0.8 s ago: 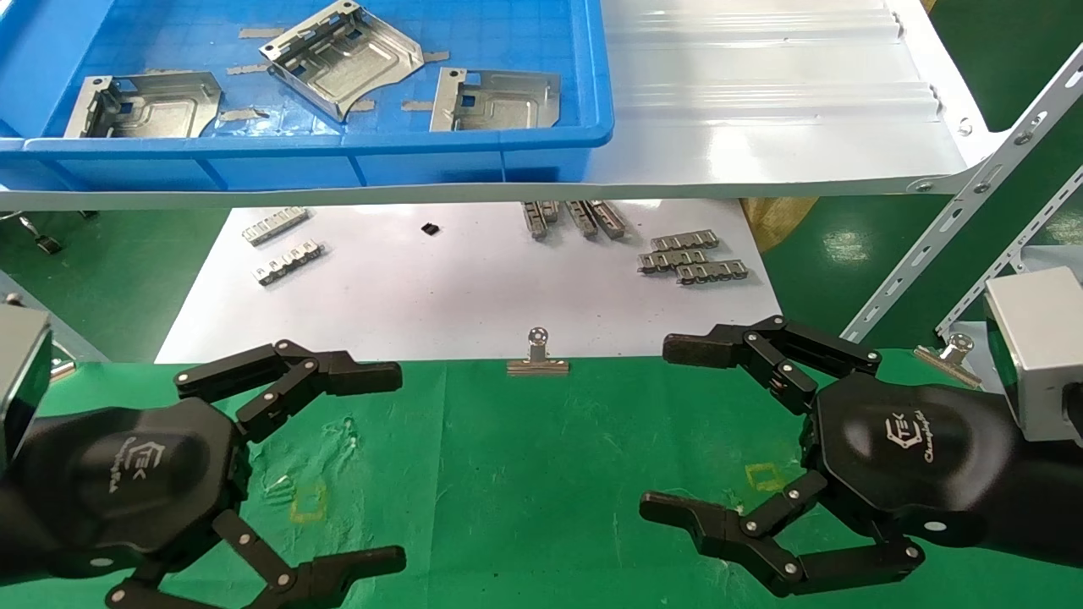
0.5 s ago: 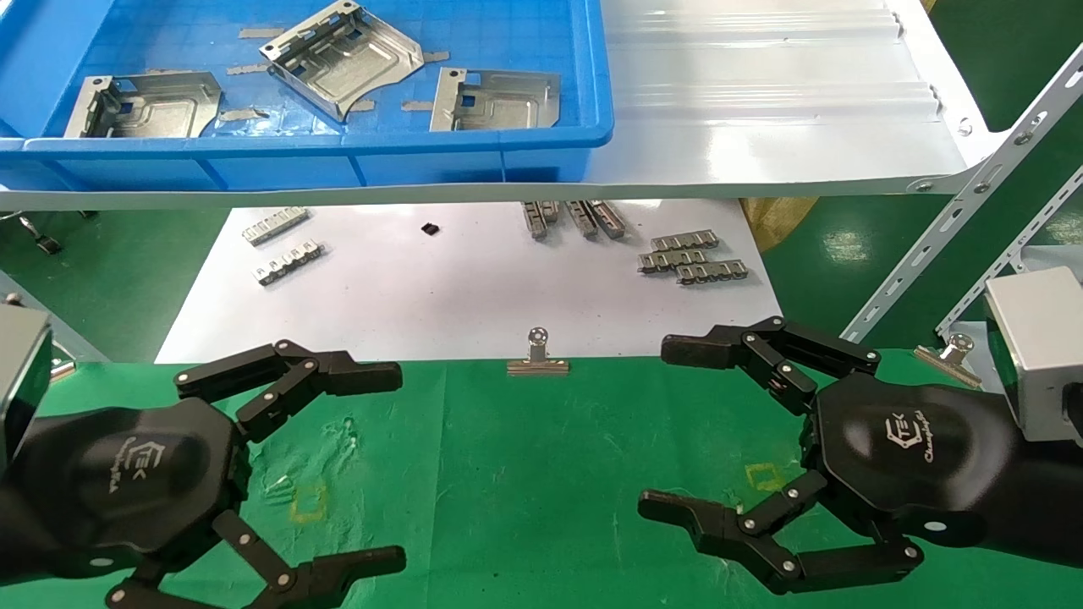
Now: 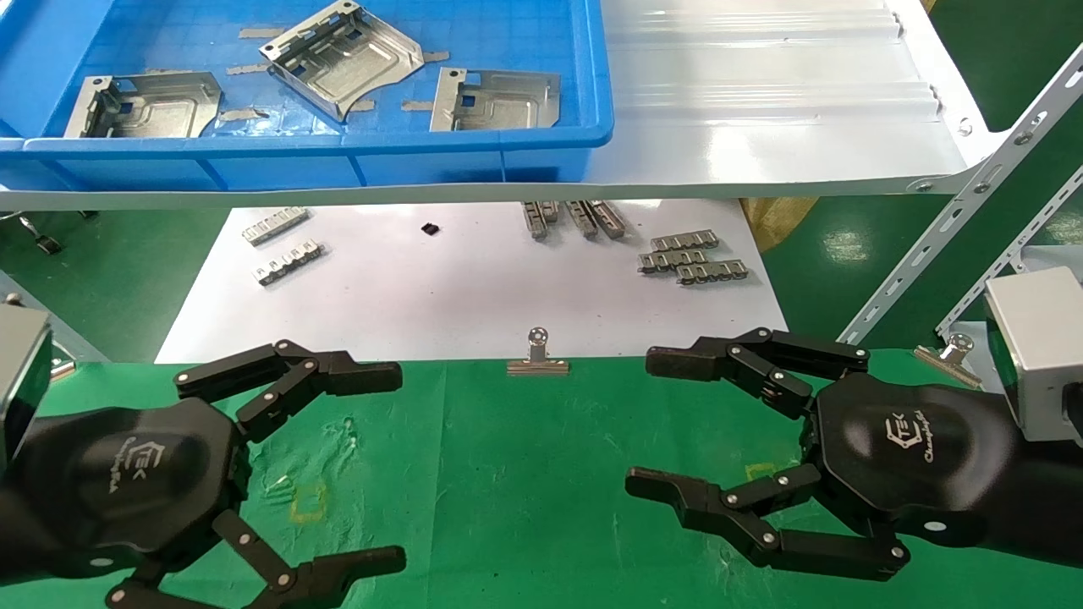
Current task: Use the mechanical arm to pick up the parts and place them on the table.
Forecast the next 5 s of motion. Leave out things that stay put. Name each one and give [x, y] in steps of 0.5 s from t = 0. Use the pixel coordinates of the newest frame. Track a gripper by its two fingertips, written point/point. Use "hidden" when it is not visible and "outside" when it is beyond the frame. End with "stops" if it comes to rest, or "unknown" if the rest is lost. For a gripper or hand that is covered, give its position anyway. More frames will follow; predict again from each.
silver metal bracket: [344, 59] [344, 59] [344, 59] [344, 59] [348, 50] [354, 36] [361, 21] [415, 119] [376, 291] [308, 440] [299, 492]
robot's left gripper: [400, 535]/[396, 385] [397, 437]/[383, 301] [393, 53]/outside [350, 4]/outside [335, 24]/outside [325, 21]/outside outside [410, 46]/[404, 34] [379, 227]/[378, 213] [329, 397]/[331, 385] [322, 444]/[324, 432]
robot's right gripper: [640, 480]/[650, 358] [628, 444]/[634, 383] [625, 419]/[627, 405] [626, 416]/[627, 408] [625, 421]/[627, 403] [628, 447]/[634, 381] [642, 485]/[652, 355] [651, 501]/[662, 346] stops

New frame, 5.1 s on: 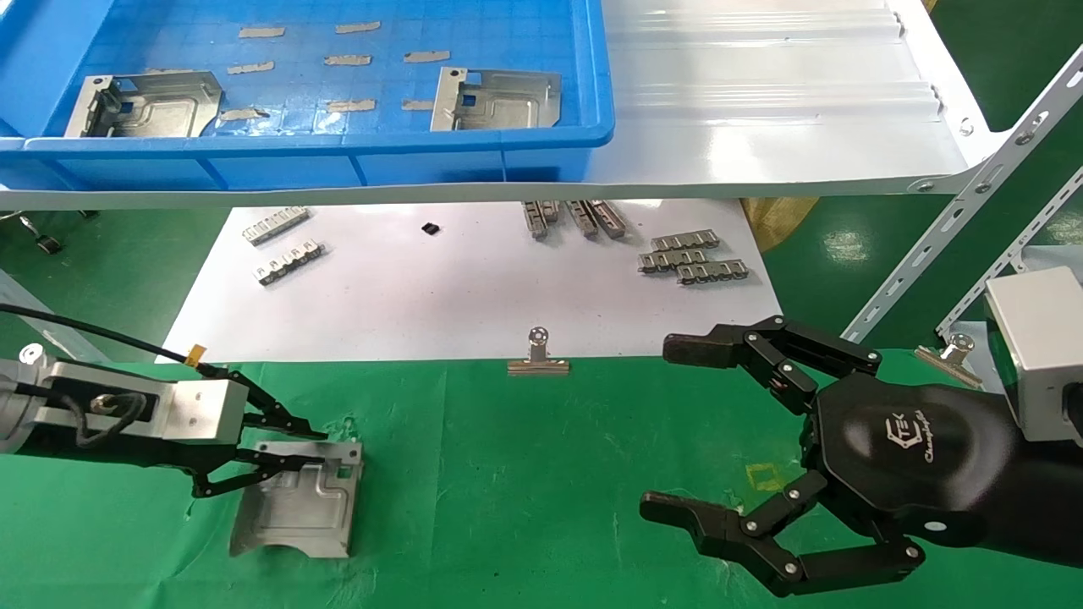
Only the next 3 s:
robot's left gripper: [322, 448]/[324, 434] [332, 447]/[334, 416] [336, 460]/[337, 398] [369, 452]/[363, 372] [394, 442]/[382, 353] [404, 455]/[390, 349] [401, 524]/[396, 379]

